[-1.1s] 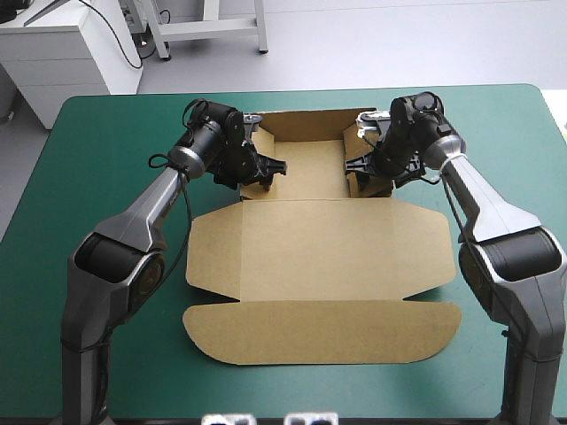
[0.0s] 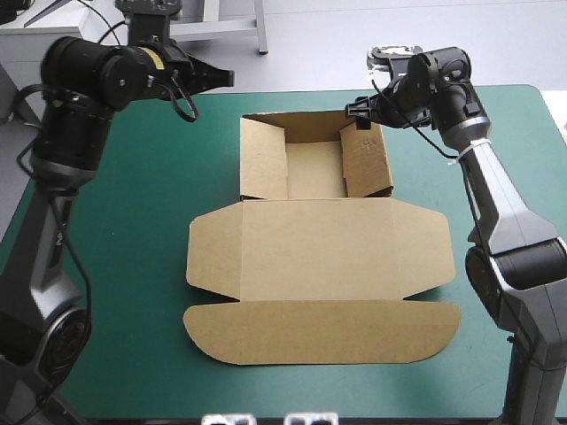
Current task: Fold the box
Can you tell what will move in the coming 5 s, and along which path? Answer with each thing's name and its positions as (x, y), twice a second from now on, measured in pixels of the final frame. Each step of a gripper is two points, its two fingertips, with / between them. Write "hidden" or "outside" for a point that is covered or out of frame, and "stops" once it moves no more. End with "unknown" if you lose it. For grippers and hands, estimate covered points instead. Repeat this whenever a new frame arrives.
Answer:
open brown cardboard box: (321, 244) (320, 245) (320, 245) (335, 226) (409, 158) (484, 170) (477, 202) stops
left gripper: (233, 78)/(199, 62) (198, 180)/(171, 150) (164, 282)/(142, 238) (136, 364)/(118, 307) (130, 374)/(112, 313) (130, 374)/(112, 314) (130, 374)/(112, 315) (130, 375)/(112, 315) (130, 375)/(112, 316) (130, 375)/(112, 316) (136, 374)/(117, 317)
right gripper: (361, 128)/(397, 127) (366, 151)/(391, 150) (370, 174)/(385, 174) (392, 174)/(399, 174) (477, 114)/(485, 114) (558, 136)/(564, 137) (545, 168)/(559, 170) (540, 169)/(565, 175) (511, 122)/(543, 115) (468, 116)/(499, 91) (436, 247)/(455, 203)

